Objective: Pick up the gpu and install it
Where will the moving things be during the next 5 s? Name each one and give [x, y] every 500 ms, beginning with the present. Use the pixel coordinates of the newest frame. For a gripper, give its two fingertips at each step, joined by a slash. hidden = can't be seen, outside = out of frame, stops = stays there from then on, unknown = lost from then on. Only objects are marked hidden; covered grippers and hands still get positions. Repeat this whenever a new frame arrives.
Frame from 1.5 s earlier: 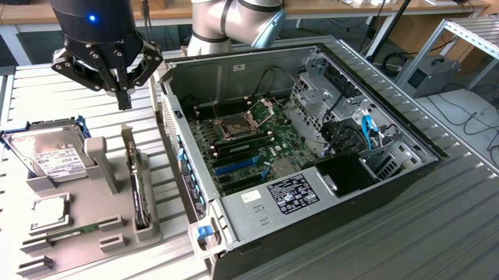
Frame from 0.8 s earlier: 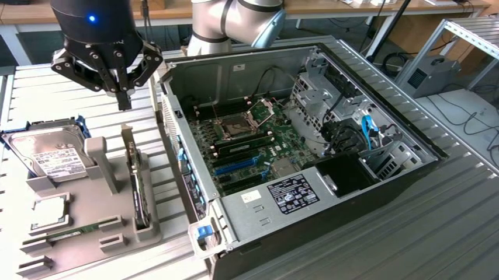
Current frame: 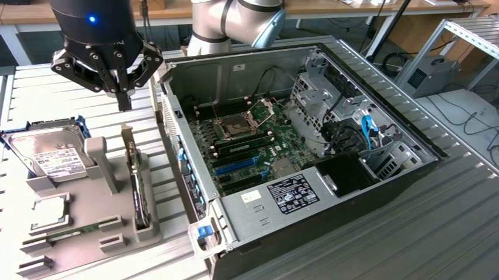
gripper: [127, 107]/[126, 107] [127, 108]/[127, 108] [127, 109]/[127, 109] [128, 111]/[127, 111] [129, 117]/[129, 117] [131, 125]/[131, 125] [135, 139]/[134, 139] [137, 147]/[136, 147] [138, 152]/[138, 153] [140, 158]/[139, 159] [141, 163]/[140, 163]

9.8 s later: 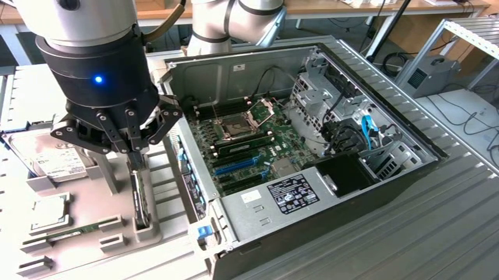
gripper: [140, 165]/[140, 165] [141, 165]/[140, 165] [150, 163]/[130, 167] [150, 162]/[129, 167] [148, 155]/[127, 159] [148, 154]/[127, 159] [148, 155]/[127, 160] [148, 156]/[127, 161] stops

